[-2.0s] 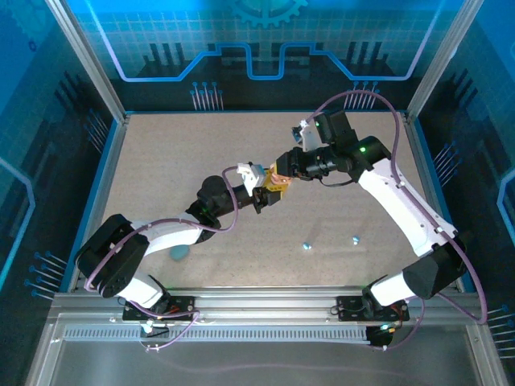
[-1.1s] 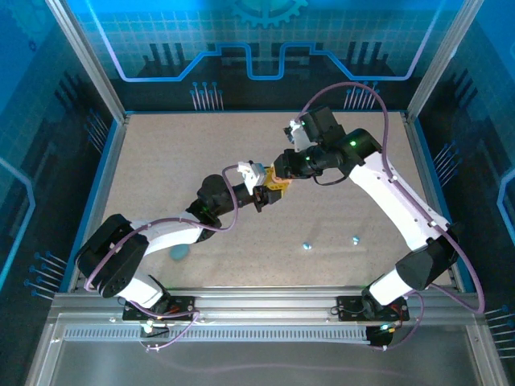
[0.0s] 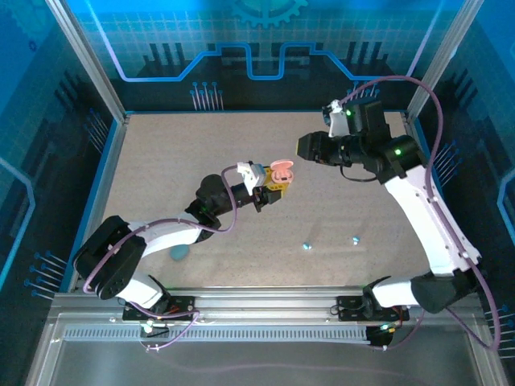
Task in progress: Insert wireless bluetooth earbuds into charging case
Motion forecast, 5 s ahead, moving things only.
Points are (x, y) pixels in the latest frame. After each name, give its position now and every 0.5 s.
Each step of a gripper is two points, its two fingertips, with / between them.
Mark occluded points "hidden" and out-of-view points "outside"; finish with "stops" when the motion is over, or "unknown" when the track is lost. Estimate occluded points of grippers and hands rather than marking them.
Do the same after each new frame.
pink charging case: (282, 172) (281, 172) (279, 172) (277, 172) (278, 175) (286, 184) (291, 190) (290, 193) (289, 196) stops
robot's left gripper: (281, 172)/(287, 181) (280, 170)/(286, 179) (279, 168)/(284, 177) (277, 166)/(284, 176) (275, 168)/(285, 182) (263, 170)/(276, 186) (248, 168)/(265, 181) (239, 170)/(257, 180) (218, 174)/(238, 179) (178, 196)/(202, 188) (157, 220)/(178, 204)
robot's right gripper: (296, 145)/(306, 148) (278, 153)/(287, 157) (278, 167)/(286, 173) (279, 166)/(283, 171) (280, 168)/(283, 172) (298, 170)/(301, 175) (290, 189)/(293, 193) (290, 192)/(298, 199) (299, 175)/(313, 183) (317, 141)/(339, 147) (324, 143)/(345, 154)

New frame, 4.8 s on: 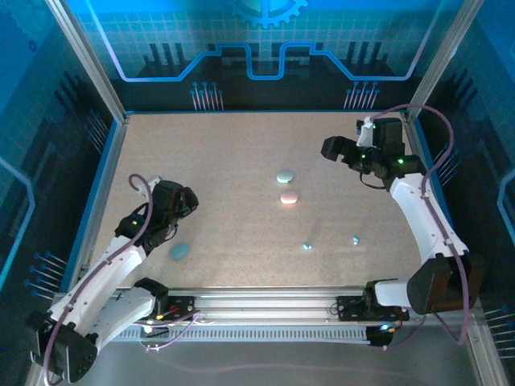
teal blue charging case: (179, 251) (179, 251) (182, 250) (191, 242) (200, 232) (202, 226) (210, 224) (226, 223) (249, 227) (272, 231) (271, 232)
robot's left gripper: (161, 210)/(184, 196) (157, 229)/(175, 210) (163, 254)/(178, 234) (181, 250)/(194, 234) (196, 238)/(209, 227) (189, 225)/(210, 218) (197, 223)/(211, 223) (239, 215)/(248, 219) (267, 226)/(271, 237) (260, 217)/(265, 237) (223, 179)/(246, 190)
robot's right gripper: (325, 145)/(346, 156) (320, 150)/(340, 160) (311, 160)/(330, 171) (302, 166)/(320, 176) (287, 177)/(303, 184) (287, 177)/(304, 184) (290, 178)/(307, 184) (308, 179)/(326, 188) (335, 179)/(351, 191) (325, 185)/(341, 193) (278, 208)/(291, 206)

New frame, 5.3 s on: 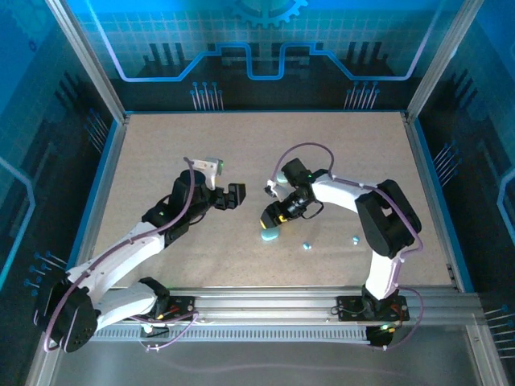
teal blue charging case: (270, 233) (268, 237) (267, 238) (266, 229) (265, 215) (270, 201) (274, 187) (278, 178) stops
robot's left gripper: (214, 179)/(240, 185) (208, 178)/(236, 183) (205, 179)/(233, 184) (200, 179)/(229, 181) (215, 178)/(240, 180) (259, 171)/(276, 172) (267, 174)/(273, 174) (270, 171)/(275, 171) (272, 170)/(277, 169) stops
robot's right gripper: (262, 224)/(275, 220) (262, 236)/(274, 232) (264, 249)/(275, 235) (268, 244)/(274, 234) (267, 217)/(273, 208) (272, 188)/(280, 178) (273, 186)/(283, 173) (280, 184)/(291, 168) (278, 183)/(286, 169) (279, 182)/(288, 167) (280, 183)/(285, 172)

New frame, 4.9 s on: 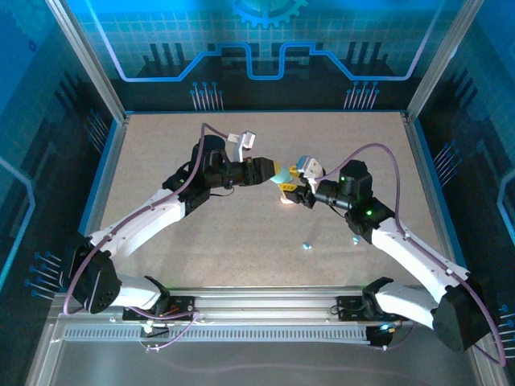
teal blue charging case: (281, 175) (276, 176) (270, 178) (270, 181) stops
robot's left gripper: (272, 169)/(279, 168) (263, 172)/(273, 182) (264, 178)/(270, 194) (266, 179)/(271, 193) (267, 181)/(271, 192) (267, 185)/(271, 196) (267, 185)/(271, 196) (268, 184)/(273, 199) (269, 184)/(274, 200) (271, 187)/(274, 197) (272, 183)/(275, 193)
robot's right gripper: (281, 182)/(287, 171) (276, 184)/(279, 174) (274, 186)/(275, 177) (275, 189)/(275, 180) (275, 191)/(275, 181) (278, 181)/(280, 170) (276, 180)/(277, 174) (276, 176)/(277, 174) (275, 176)/(276, 174) (275, 176)/(276, 173) (280, 167)/(284, 158)

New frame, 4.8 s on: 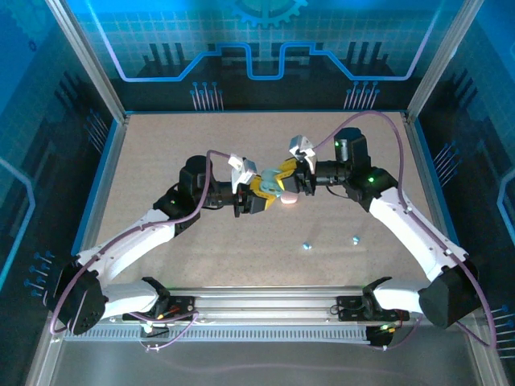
teal blue charging case: (272, 182) (271, 184) (272, 184) (273, 185) (274, 185) (276, 179) (272, 174) (268, 171) stops
robot's left gripper: (271, 186)/(274, 196) (270, 183)/(274, 192) (271, 180)/(275, 189) (276, 182)/(279, 191) (276, 185)/(279, 194) (276, 186)/(279, 196) (271, 177)/(276, 186) (267, 172)/(273, 181) stops
robot's right gripper: (275, 176)/(277, 170) (287, 156)/(294, 148) (286, 184)/(293, 170) (279, 190)/(287, 171) (283, 177)/(292, 161) (284, 169)/(296, 154) (338, 154)/(349, 157) (302, 230)/(311, 232) (298, 239)/(307, 239) (300, 242)/(307, 242) (301, 244)/(306, 243)

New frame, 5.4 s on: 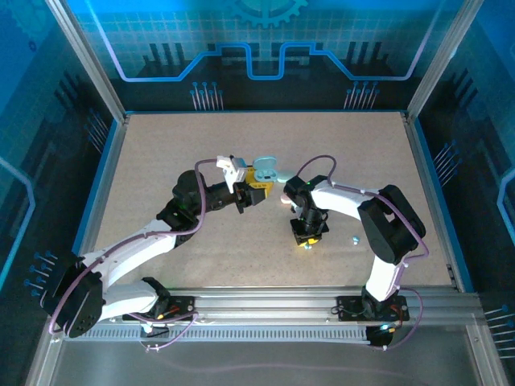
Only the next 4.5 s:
teal blue charging case: (265, 169) (265, 169) (264, 169) (267, 174) (271, 178) (276, 177) (278, 174) stops
teal blue earbud: (307, 246) (307, 246) (303, 230) (295, 199) (292, 183) (289, 175) (284, 174) (281, 173) stops
robot's left gripper: (265, 172)/(271, 181) (265, 172)/(271, 181) (265, 171)/(271, 180) (264, 175)/(271, 184) (269, 181)/(275, 190) (275, 179)/(281, 187) (278, 172)/(285, 181) stops
robot's right gripper: (301, 243)/(307, 243) (301, 244)/(307, 243) (298, 231)/(303, 232) (293, 190)/(295, 194) (293, 171)/(294, 174) (289, 167)/(290, 171) (284, 165)/(286, 169) (280, 164)/(282, 167) (278, 167)/(280, 170) (276, 169)/(279, 171)

